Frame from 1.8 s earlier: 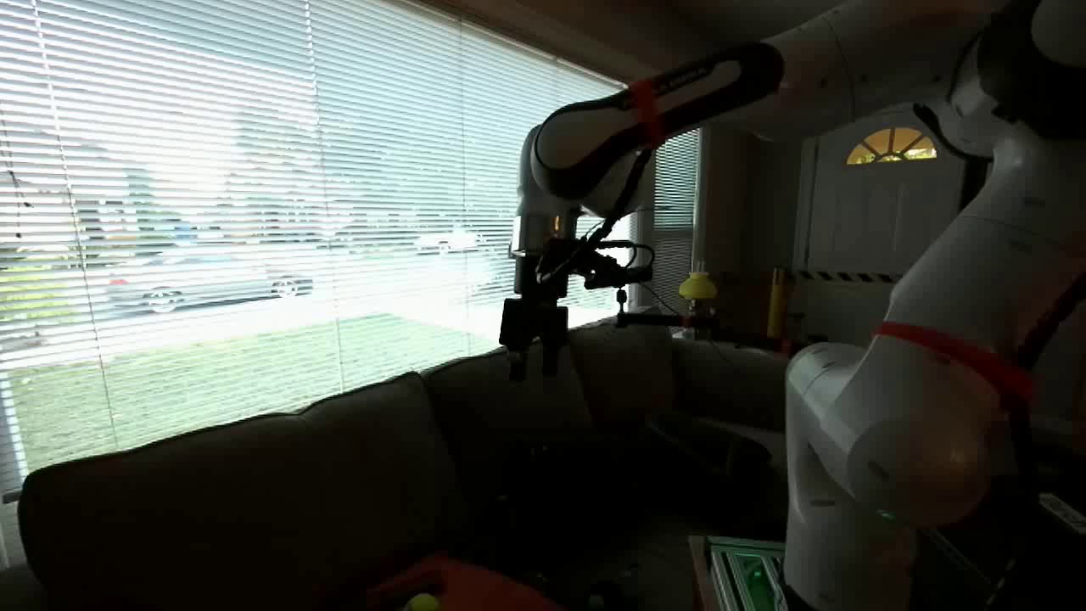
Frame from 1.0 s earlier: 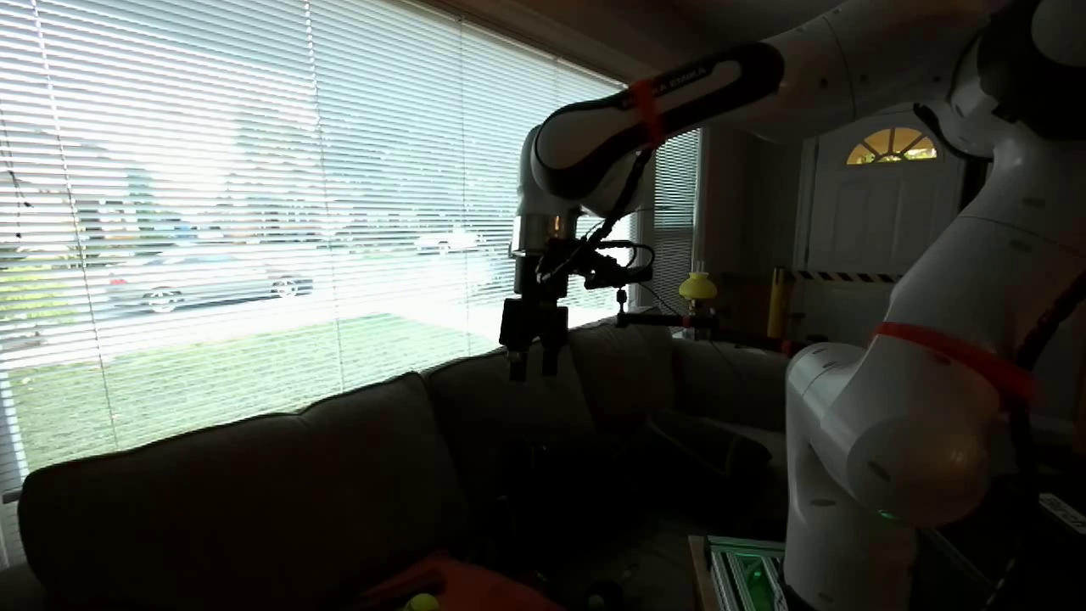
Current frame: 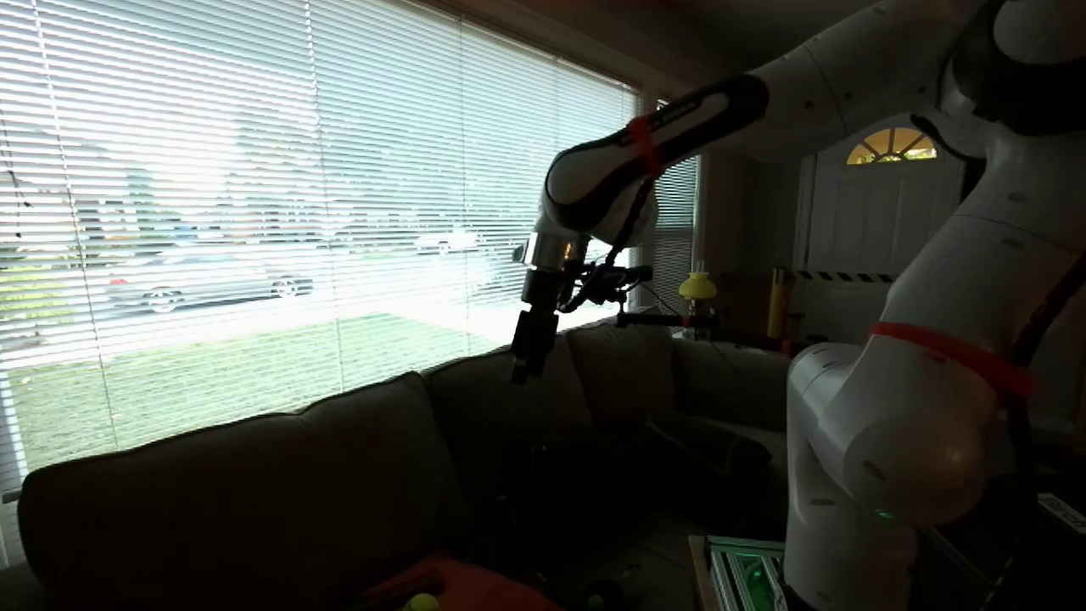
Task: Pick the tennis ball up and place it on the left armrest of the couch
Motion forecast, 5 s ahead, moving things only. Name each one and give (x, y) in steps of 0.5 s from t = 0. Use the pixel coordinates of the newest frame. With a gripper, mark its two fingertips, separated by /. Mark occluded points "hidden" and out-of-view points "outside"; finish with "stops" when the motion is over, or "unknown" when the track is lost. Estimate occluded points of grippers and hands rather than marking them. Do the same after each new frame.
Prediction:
gripper: (534, 375)/(519, 384) (517, 405)/(504, 425) (492, 443)/(476, 472) (480, 450)/(462, 479) (476, 452)/(457, 481) (459, 470)/(437, 503) (441, 510)/(417, 547) (441, 557)/(417, 599) (429, 590)/outside (417, 582)/outside (417, 581)/outside

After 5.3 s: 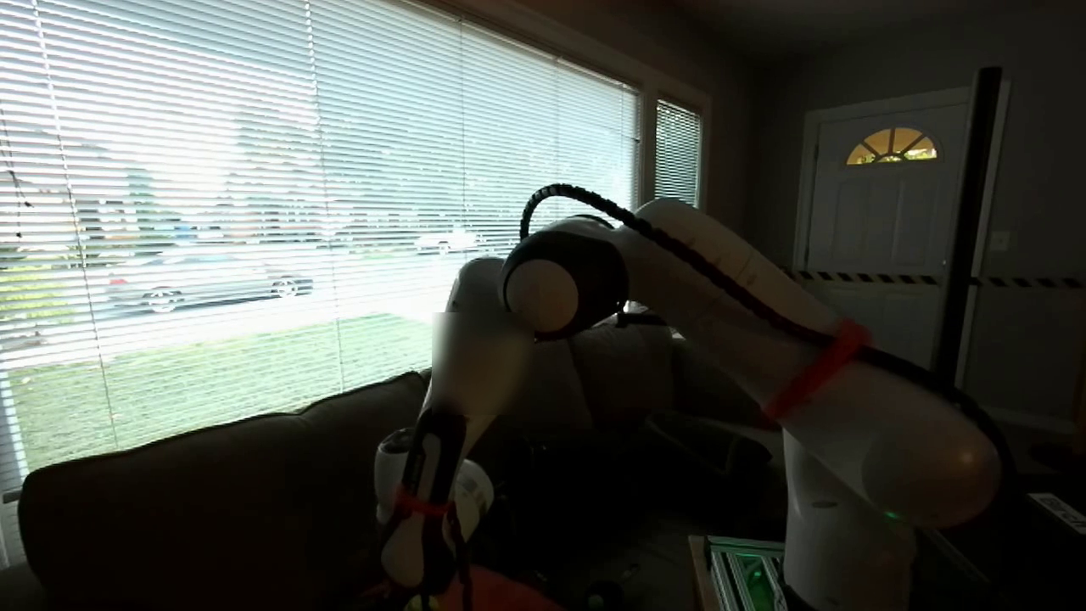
yellow-green tennis ball: (423, 609) (423, 609) (423, 609) hidden hidden hidden hidden hidden hidden (278, 565) (236, 567)
gripper: (423, 583)/outside (447, 576)/outside (453, 581)/outside (456, 582)/outside (440, 587)/outside (426, 595)/outside (431, 589)/outside (430, 598)/outside (407, 593)/outside (263, 552)/(230, 579) (248, 551)/(211, 578)

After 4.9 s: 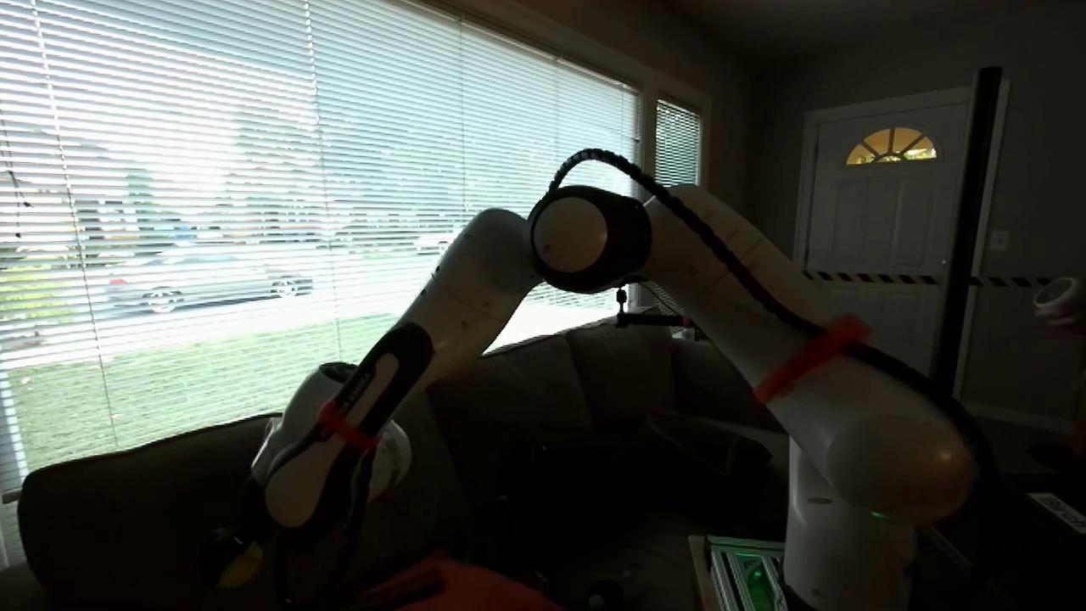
gripper: (246, 552)/(210, 578) (242, 556)/(206, 583) outside outside outside outside outside outside outside outside outside

